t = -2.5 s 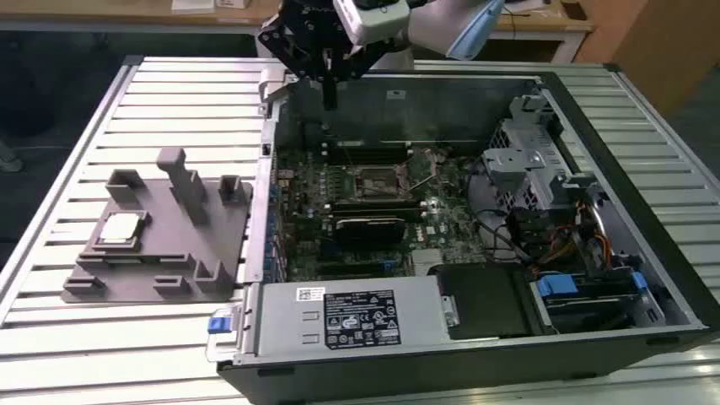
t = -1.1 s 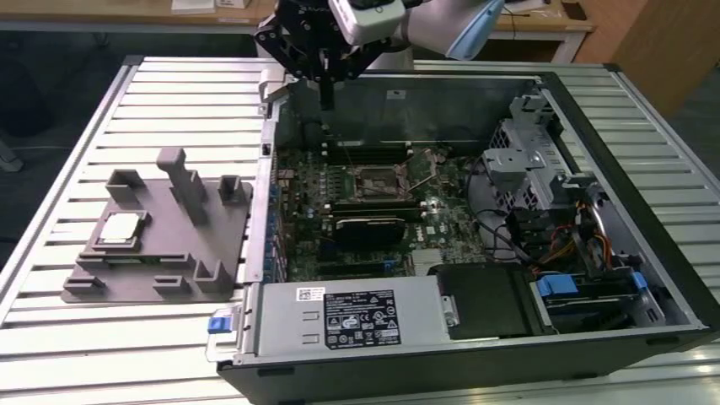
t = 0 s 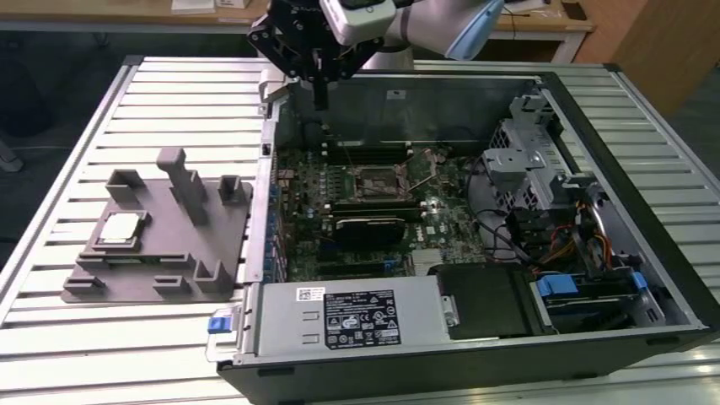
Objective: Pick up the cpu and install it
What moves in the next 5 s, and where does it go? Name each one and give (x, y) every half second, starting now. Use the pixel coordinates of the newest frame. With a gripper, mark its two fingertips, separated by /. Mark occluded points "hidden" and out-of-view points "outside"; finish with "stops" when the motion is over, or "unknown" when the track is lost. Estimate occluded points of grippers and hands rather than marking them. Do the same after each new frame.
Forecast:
gripper: (324, 112)/(324, 112) (321, 112)/(321, 112) (319, 112)/(318, 112) (316, 112)/(316, 112) (314, 113)/(313, 112) (312, 113)/(311, 112) (310, 113)/(310, 113) (308, 113)/(307, 113) (304, 113)/(303, 113) (297, 113)/(297, 113) (291, 113)/(290, 113)

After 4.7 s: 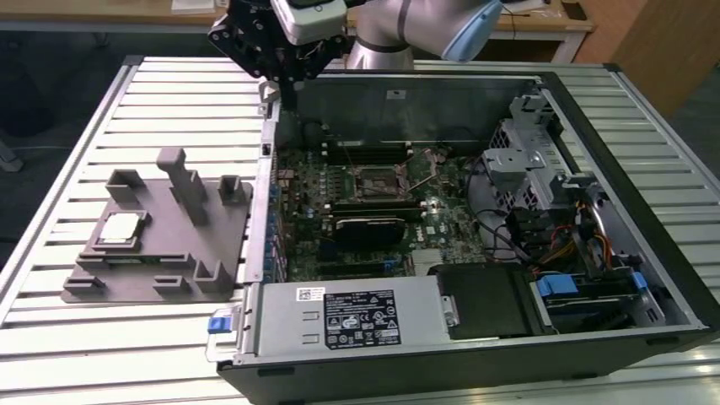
gripper: (295, 113)/(294, 113) (288, 113)/(288, 113) (282, 113)/(282, 113) (277, 113)/(276, 113) (271, 113)/(271, 113) (267, 113)/(267, 113) (264, 113)/(263, 113) (260, 113)/(260, 113) (255, 113)/(255, 113) (251, 113)/(250, 113) (246, 113)/(246, 113)

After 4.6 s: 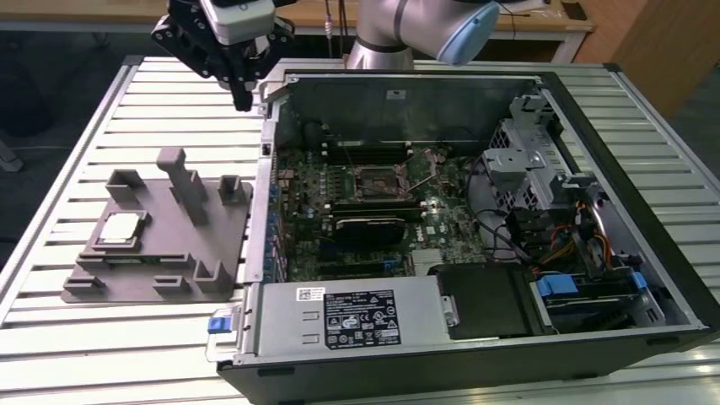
gripper: (250, 113)/(249, 113) (246, 113)/(245, 113) (241, 113)/(240, 113) (236, 113)/(236, 113) (232, 113)/(231, 113) (228, 113)/(227, 113) (224, 113)/(224, 113) (221, 113)/(220, 113) (215, 113)/(215, 113) (210, 113)/(209, 113) (204, 113)/(204, 113)

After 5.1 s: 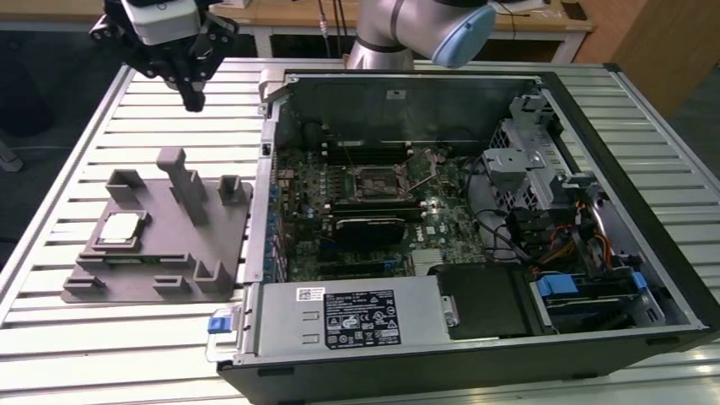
gripper: (203, 113)/(202, 113) (196, 114)/(195, 114) (188, 118)/(188, 118) (181, 122)/(181, 122) (175, 129)/(175, 129) (169, 135)/(168, 135) (162, 140)/(162, 140) (155, 145)/(155, 145) (150, 148)/(149, 148) (144, 152)/(143, 152) (139, 155)/(138, 155)

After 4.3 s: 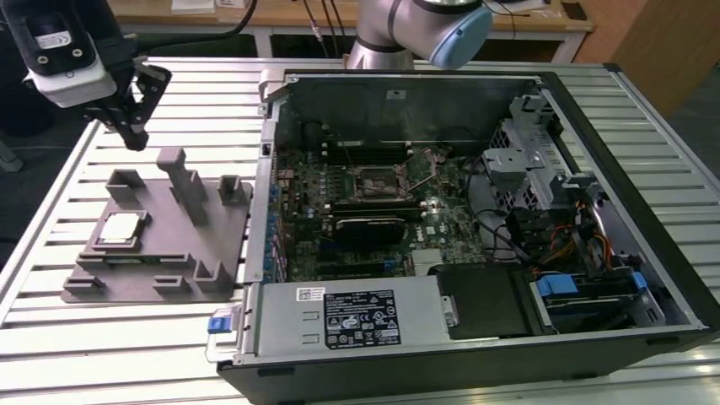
gripper: (146, 150)/(146, 150) (141, 154)/(140, 154) (136, 157)/(135, 157) (131, 160)/(131, 160) (127, 162)/(126, 162) (122, 165)/(122, 165) (120, 170)/(120, 170) (121, 175)/(120, 175) (121, 179)/(120, 179) stops

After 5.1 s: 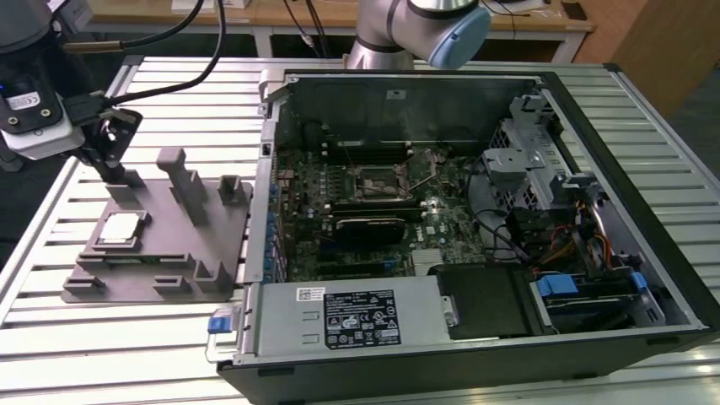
gripper: (122, 182)/(121, 182) (122, 182)/(121, 182) (121, 183)/(121, 183) (118, 183)/(118, 183) (115, 183)/(114, 183) (110, 184)/(110, 184) (106, 186)/(105, 185) (102, 187)/(101, 187) (97, 189)/(96, 189) (96, 194)/(96, 194) (99, 199)/(98, 199)

